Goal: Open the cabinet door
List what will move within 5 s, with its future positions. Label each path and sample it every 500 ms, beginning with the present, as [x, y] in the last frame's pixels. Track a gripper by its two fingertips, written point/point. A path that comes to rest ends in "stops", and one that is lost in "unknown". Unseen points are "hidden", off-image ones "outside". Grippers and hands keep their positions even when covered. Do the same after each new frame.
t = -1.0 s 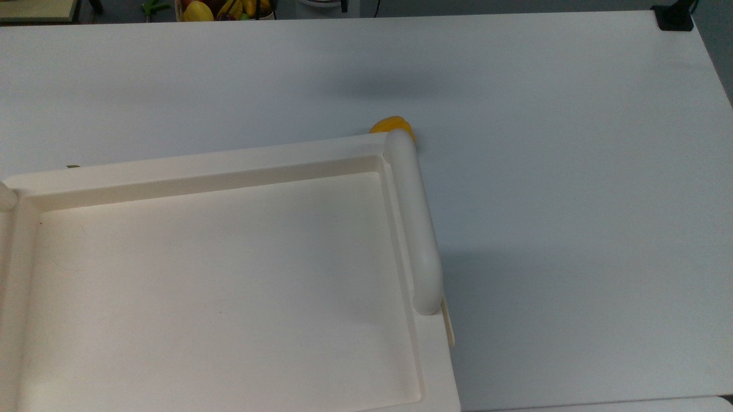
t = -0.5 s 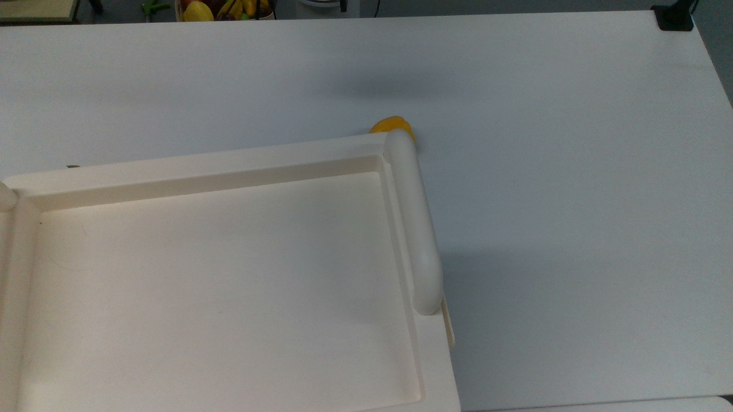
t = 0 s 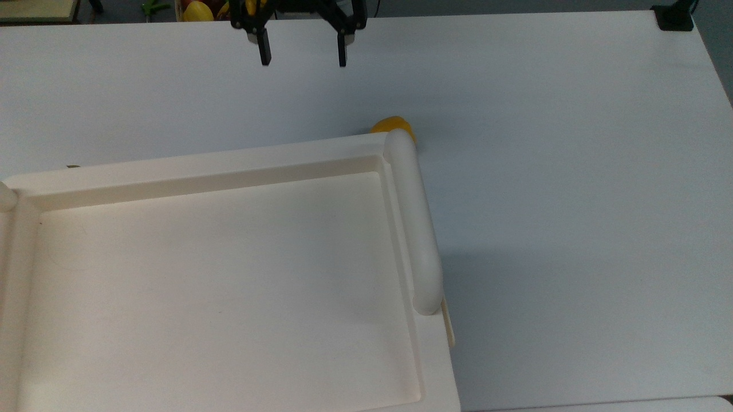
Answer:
cream cabinet door: hidden hidden hidden hidden hidden hidden [230, 189] [211, 157] [172, 134] [142, 129] [126, 128]
gripper: [272, 63]/[342, 64] [271, 145]/[329, 145] [310, 183]/[352, 181] [327, 183]/[371, 179] [335, 187]/[366, 185] [336, 188]/[348, 187] [328, 159]/[341, 159] [286, 86]/[297, 87] [210, 27]/[242, 32] outside outside

